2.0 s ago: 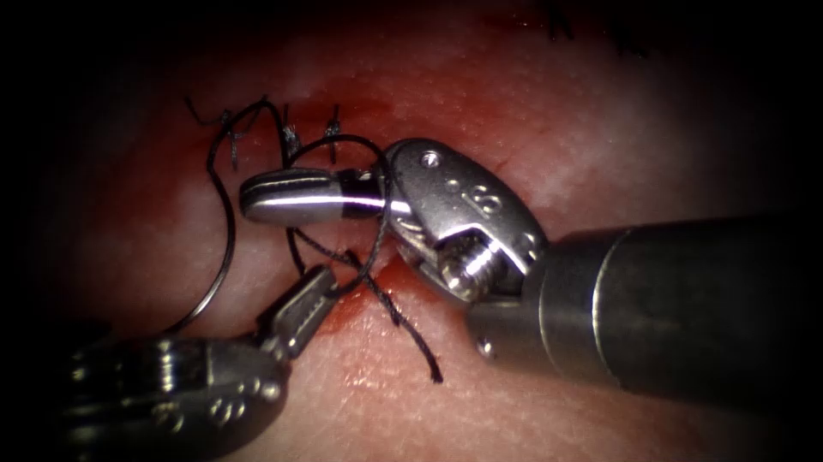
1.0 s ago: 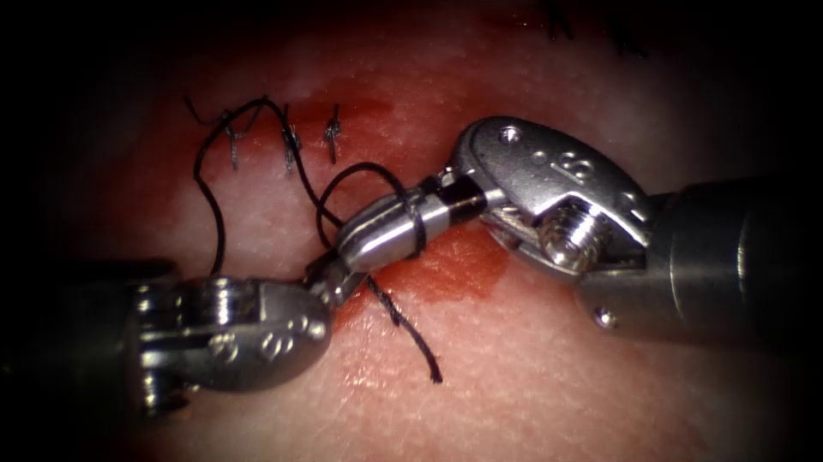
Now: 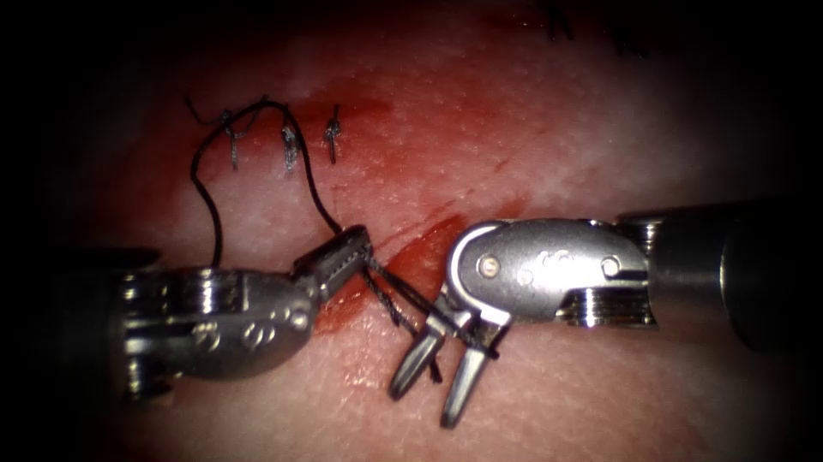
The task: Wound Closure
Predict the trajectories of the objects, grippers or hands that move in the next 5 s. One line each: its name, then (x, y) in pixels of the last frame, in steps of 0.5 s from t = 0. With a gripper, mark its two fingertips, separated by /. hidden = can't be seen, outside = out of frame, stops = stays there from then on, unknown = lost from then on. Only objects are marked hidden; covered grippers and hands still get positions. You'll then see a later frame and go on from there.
curved suture needle: (144, 327) (142, 330) (138, 334) (137, 334) (148, 325) (147, 327) (139, 336) (139, 340) (139, 323) (161, 267) (167, 239)
black suture thread: (327, 231) (327, 234) (324, 255) (323, 286) (331, 338) (334, 374) (334, 398) (334, 400) (339, 375) (264, 228) (296, 201)
short black suture end piece: (422, 349) (422, 351) (414, 336) (401, 312) (372, 268) (358, 244) (355, 232) (355, 231) (348, 209) stops
left gripper: (359, 228)/(369, 244) (362, 242)/(372, 260) (339, 295)/(349, 312) (315, 345)/(325, 361) outside outside outside outside outside (202, 264)/(212, 280) (225, 209)/(235, 226)
right gripper: (395, 394)/(447, 425) (393, 365)/(438, 396) (389, 346)/(418, 367) (381, 322)/(395, 334) (355, 272)/(369, 283) (341, 247)/(356, 258) (336, 239)/(351, 250) (336, 235)/(351, 246) (348, 178)/(405, 258) (424, 196)/(427, 218) (346, 216)/(348, 238)

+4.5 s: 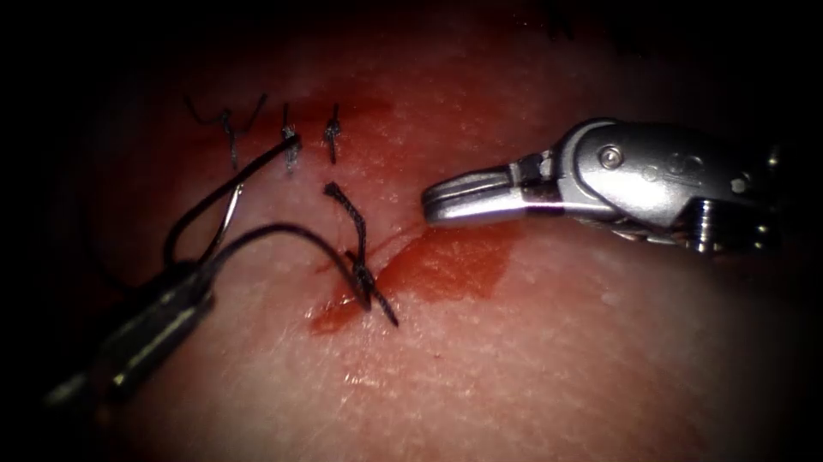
curved suture needle: (161, 267) (167, 239) (174, 212) (163, 239) (161, 242) (162, 242) (162, 241) (162, 240) (157, 243) (154, 242) (154, 225)
black suture thread: (264, 228) (296, 201) (328, 173) (326, 204) (336, 225) (333, 222) (330, 217) (326, 211) (303, 206) (285, 166) (283, 157)
short black suture end piece: (348, 209) (348, 209) (348, 209) (348, 209) (348, 209) (347, 210) (342, 213) (337, 215) (341, 219) (373, 244) (388, 288)
left gripper: (202, 264)/(212, 280) (225, 209)/(235, 226) (248, 153)/(259, 172) (294, 231)/(306, 247) (325, 279)/(337, 294) (319, 277)/(330, 291) (314, 276)/(326, 290) (310, 275)/(321, 288) (264, 240)/(274, 255) (202, 112)/(212, 129) (200, 69)/(209, 84)
right gripper: (424, 196)/(427, 218) (346, 216)/(348, 238) (267, 235)/(269, 258) (297, 242)/(297, 263) (331, 222)/(316, 257) (347, 203)/(321, 253) (333, 204)/(315, 241) (319, 205)/(309, 229) (324, 207)/(318, 224) (361, 229)/(355, 247) (379, 273)/(373, 292)

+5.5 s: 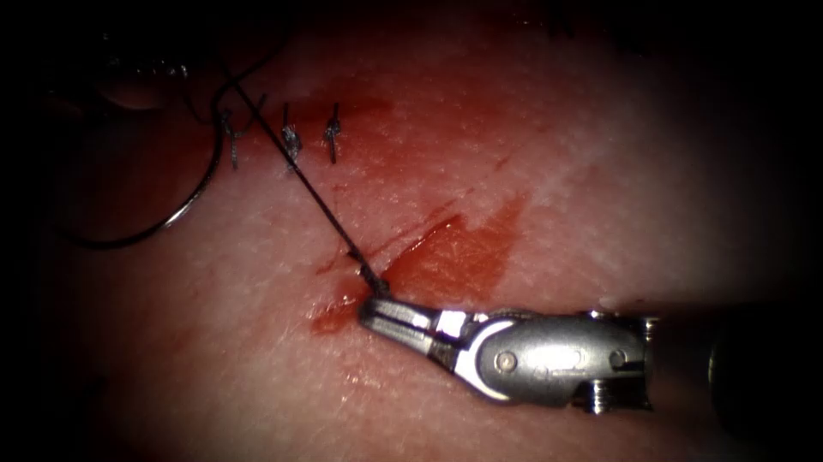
curved suture needle: (154, 219) (154, 218) (152, 208) (154, 204) (154, 203) (157, 206) (159, 208) (171, 212) (198, 217) (226, 223) (225, 223)
black suture thread: (283, 157) (280, 167) (321, 154) (293, 159) (283, 163) (279, 167) (323, 143) (419, 112) (486, 134) (553, 157) (493, 201)
short black suture end piece: (385, 314) (385, 330) (391, 338) (391, 338) (391, 339) (387, 342) (385, 343) (389, 343) stops
left gripper: (210, 41)/(219, 54) (190, 51)/(199, 65) (193, 38)/(202, 51) (186, 37)/(196, 49) (184, 36)/(194, 49) (182, 35)/(193, 49) (181, 33)/(191, 47) (233, 26)/(249, 64) (365, 14)/(396, 112) (498, 3)/(543, 160) (438, 59)/(482, 204)
right gripper: (368, 303)/(361, 320) (364, 323)/(358, 340) (414, 320)/(385, 426) (399, 220)/(375, 315) (342, 194)/(321, 280) (293, 203)/(273, 288) (266, 220)/(253, 278) (295, 248)/(289, 280) (371, 272)/(360, 338) (446, 296)/(431, 397) (446, 298)/(430, 401)

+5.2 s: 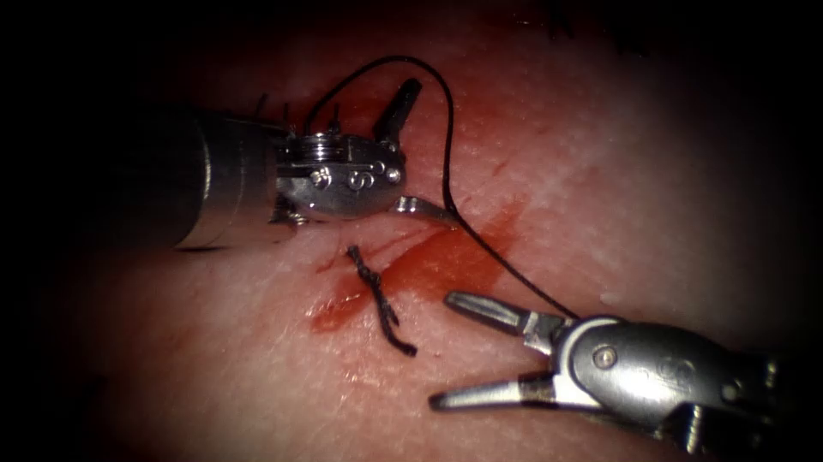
black suture thread: (469, 218) (486, 208) (489, 208) (507, 183) (514, 173) stops
short black suture end piece: (396, 339) (396, 339) (396, 339) (396, 339) (396, 339) (392, 335) (386, 329) (377, 326) (374, 328) (370, 333) (366, 339)
left gripper: (414, 82)/(458, 222) (400, 112)/(432, 272) (321, 128)/(382, 317) (358, 210)/(416, 372) (394, 262)/(441, 382) (402, 284)/(432, 357) (393, 300)/(405, 329) (381, 303)/(390, 323) (381, 306)/(388, 327) (381, 313)/(389, 334) (389, 325)/(395, 347)
right gripper: (446, 299)/(430, 403) (492, 261)/(477, 354) (526, 226)/(507, 299) (600, 170)/(575, 256) (616, 157)/(588, 249) (580, 179)/(556, 266) (536, 205)/(519, 284) (447, 251)/(442, 317) (363, 275)/(375, 355) (331, 264)/(345, 354) (294, 273)/(313, 352)

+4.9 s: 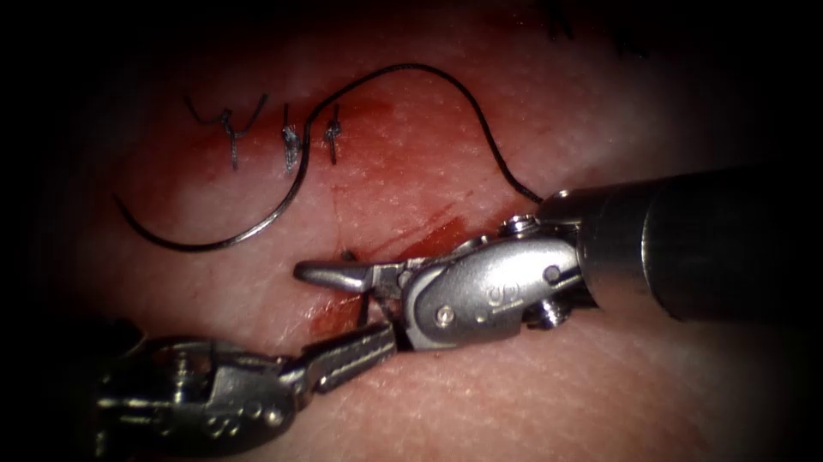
curved suture needle: (224, 226) (224, 226) (224, 226) (224, 226) (224, 226) (224, 226) (224, 226) (224, 226) (241, 216) (285, 190) (328, 164)
black suture thread: (514, 173) (514, 173) (514, 173) (514, 173) (514, 173) (514, 173) (514, 173) (514, 173) (537, 158) (593, 121) (649, 83)
short black suture end piece: (366, 339) (366, 338) (365, 337) (316, 358) (194, 411) (169, 406) (159, 401) stops
left gripper: (388, 325)/(395, 346) (392, 328)/(398, 348) (395, 331)/(402, 350) (346, 357)/(353, 376) (219, 418)/(228, 438) (136, 393)/(151, 418) (111, 295)/(159, 381) (144, 209)/(185, 324) (189, 183)/(202, 276) (232, 189)/(240, 249) (274, 195)/(278, 221)
right gripper: (296, 271)/(316, 354) (286, 282)/(300, 341) (276, 292)/(284, 329) (337, 266)/(335, 312) (505, 182)/(489, 291) (561, 210)/(541, 322) (592, 229)/(574, 340) (617, 228)/(601, 344) (629, 224)/(613, 346) (609, 229)/(594, 353) (589, 234)/(576, 359)

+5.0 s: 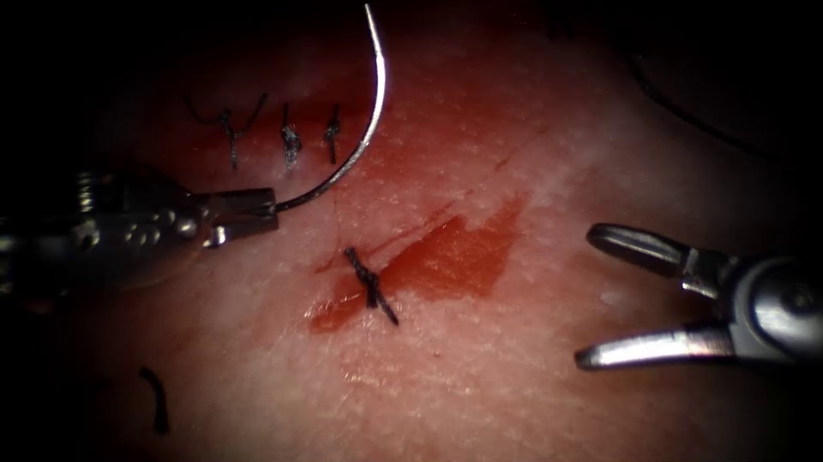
curved suture needle: (328, 164) (494, 199) (489, 202) (489, 210) (517, 202) (501, 210) (478, 218) (459, 229) (441, 242) (423, 235) (442, 203)
black suture thread: (649, 83) (555, 7) (550, 8) (566, 17) (602, 24) (662, 75) (684, 121) (684, 158) (677, 191) (658, 190) (637, 154)
left gripper: (274, 195)/(278, 221) (457, 216)/(465, 246) (455, 217)/(465, 248) (457, 226)/(467, 256) (458, 199)/(495, 346) (447, 139)/(487, 327) (440, 143)/(452, 295) (444, 181)/(440, 291) (456, 230)/(447, 304) (462, 246)/(458, 271) (483, 205)/(485, 228)
right gripper: (589, 234)/(576, 359) (596, 158)/(591, 252) (597, 110)/(591, 167) (541, 144)/(537, 170) (555, 138)/(553, 162) (547, 140)/(550, 173) (529, 149)/(536, 186) (509, 164)/(517, 203) (488, 184)/(496, 223) (472, 178)/(478, 227) (496, 127)/(493, 222)

